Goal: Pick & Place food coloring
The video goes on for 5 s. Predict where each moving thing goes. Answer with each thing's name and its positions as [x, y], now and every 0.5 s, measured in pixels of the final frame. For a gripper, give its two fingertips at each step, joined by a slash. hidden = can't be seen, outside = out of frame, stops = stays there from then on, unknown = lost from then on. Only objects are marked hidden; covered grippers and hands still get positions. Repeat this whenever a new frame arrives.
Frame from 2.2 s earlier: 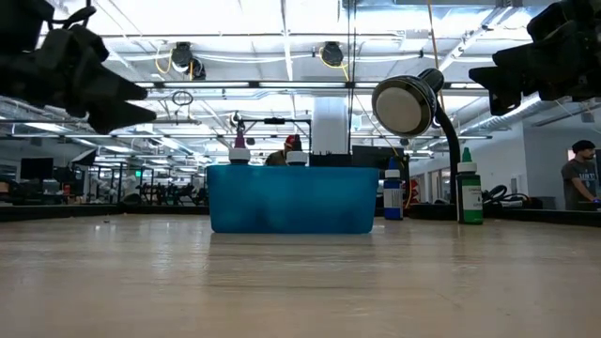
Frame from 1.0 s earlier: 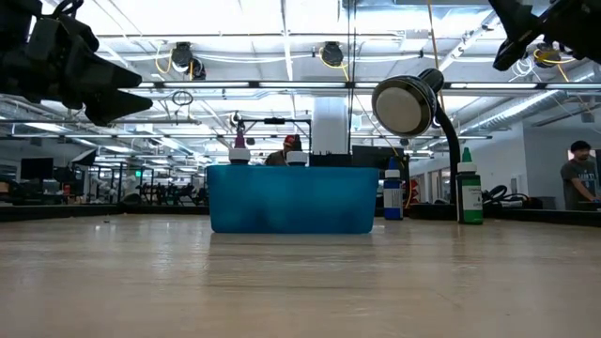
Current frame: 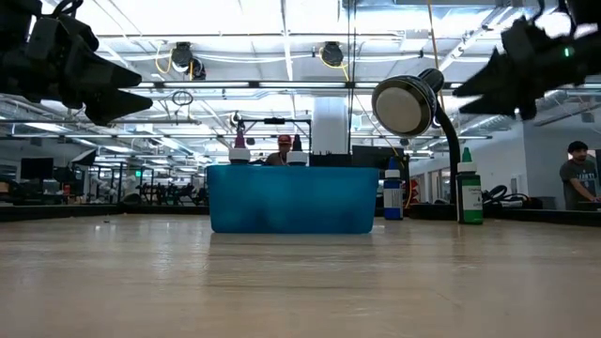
green food coloring bottle: [469, 188] [469, 188] [469, 188] [463, 187] [455, 187] [433, 172] [360, 105] [343, 124] [342, 148] [345, 172] [348, 181]
robot's right gripper: [450, 83]/[457, 96] [468, 109]/[479, 114] [456, 152]/[465, 150] [459, 179]/[467, 173] [471, 179]/[477, 174] [443, 167]/[444, 166] [361, 76]/[362, 78] [352, 125]/[350, 125] [352, 144]/[350, 143] [364, 162]/[361, 161] [364, 175]/[361, 173]

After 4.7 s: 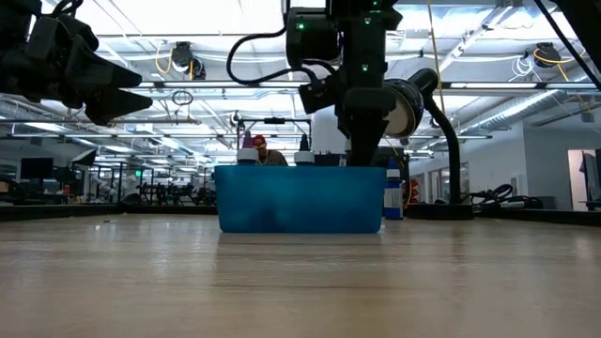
blue food coloring bottle: [393, 191] [393, 191] [393, 191] [393, 191] [393, 191] [393, 191] [390, 182] [379, 141] [368, 100] [361, 88] [360, 120]
robot's right gripper: [366, 169]/[363, 167] [362, 172]/[360, 170] [376, 128]/[378, 125] [391, 139]/[402, 135] [403, 156]/[417, 153] [386, 161]/[400, 160] [382, 159]/[391, 158] [371, 146]/[375, 147] [375, 59]/[377, 64] [350, 65]/[351, 69] [342, 113]/[343, 116]

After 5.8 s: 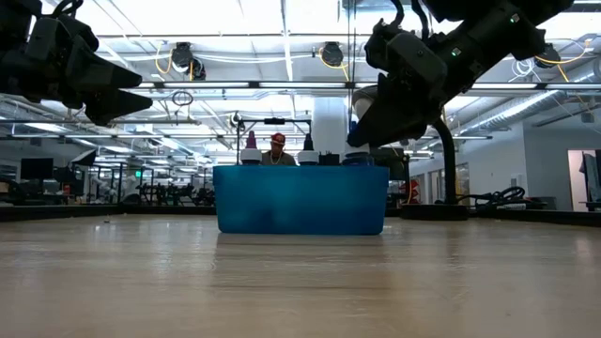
robot's right gripper: [352, 141]/[354, 144] [359, 95]/[358, 125] outside outside outside outside [486, 48]/[457, 71] [462, 82]/[447, 99] [467, 112]/[455, 132] stops

